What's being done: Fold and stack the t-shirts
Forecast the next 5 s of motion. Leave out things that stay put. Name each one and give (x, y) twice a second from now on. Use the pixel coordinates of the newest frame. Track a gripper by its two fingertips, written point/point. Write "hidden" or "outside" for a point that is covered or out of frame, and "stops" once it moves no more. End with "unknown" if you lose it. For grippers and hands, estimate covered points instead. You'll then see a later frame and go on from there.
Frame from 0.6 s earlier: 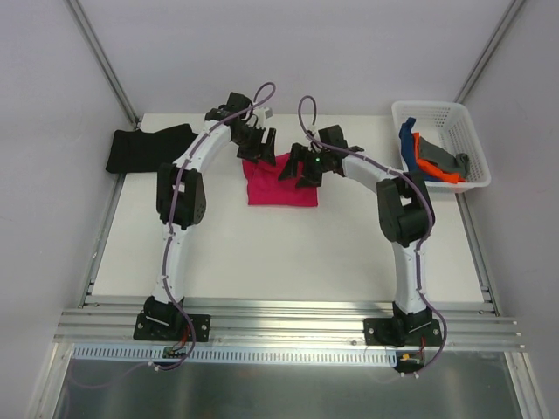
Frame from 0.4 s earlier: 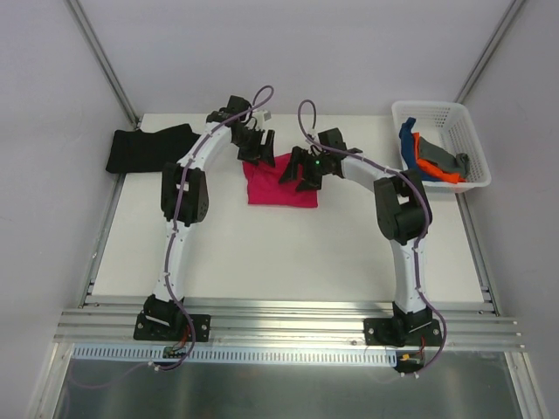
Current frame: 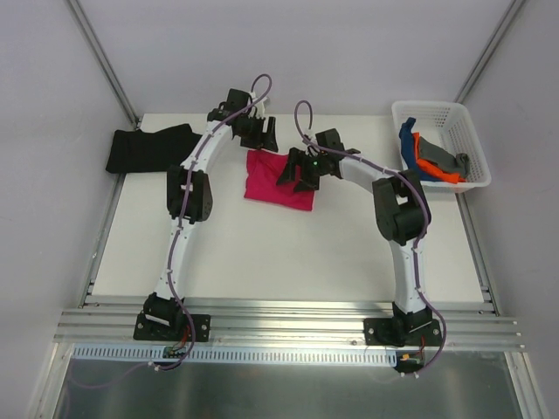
robot's left gripper: (261, 148)/(277, 150) (250, 151)/(265, 149) (252, 158)/(265, 156) (263, 183)/(277, 179) (261, 196)/(275, 190) (263, 165)/(278, 161) (263, 162)/(278, 158) (259, 167)/(273, 162) (261, 150)/(277, 147) (243, 147)/(260, 143) (225, 176)/(242, 167)
robot's right gripper: (277, 184)/(293, 190) (275, 186)/(291, 191) (287, 162)/(302, 170) (284, 157)/(298, 166) (300, 141)/(313, 152) (302, 138)/(315, 149) (280, 163)/(294, 173) (274, 183)/(290, 194) (271, 189)/(287, 197) (284, 185)/(301, 193) (288, 184)/(305, 193)

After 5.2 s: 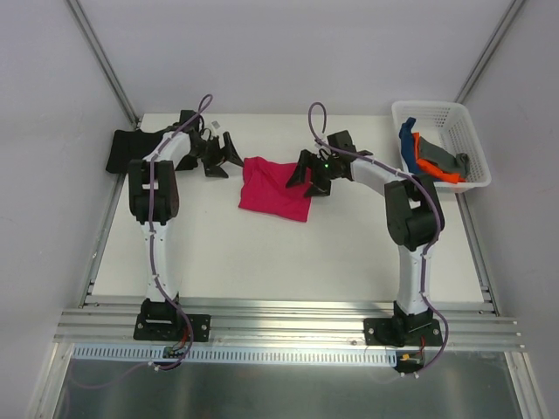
folded red t-shirt: (275, 189) (274, 189) (276, 190) (241, 175) (202, 185) (177, 197) (164, 201) (156, 203) (147, 204) stops
robot's left gripper: (229, 176)/(244, 165) (249, 173)/(262, 162) (265, 176)/(266, 175) (227, 155)/(228, 155) (191, 167)/(193, 166) (159, 177)/(160, 176) (140, 182)/(142, 181) (130, 186)/(132, 185) (121, 188)/(123, 188) (102, 191)/(132, 184) (140, 120)/(173, 116)
robot's right gripper: (287, 187)/(304, 195) (282, 187)/(300, 195) (282, 187)/(299, 196) (306, 180)/(324, 187) (311, 186)/(329, 192) (307, 188)/(326, 194) (306, 189)/(324, 194) (306, 189)/(324, 194) (305, 188)/(324, 194) (304, 190)/(323, 196) (322, 167)/(348, 164)

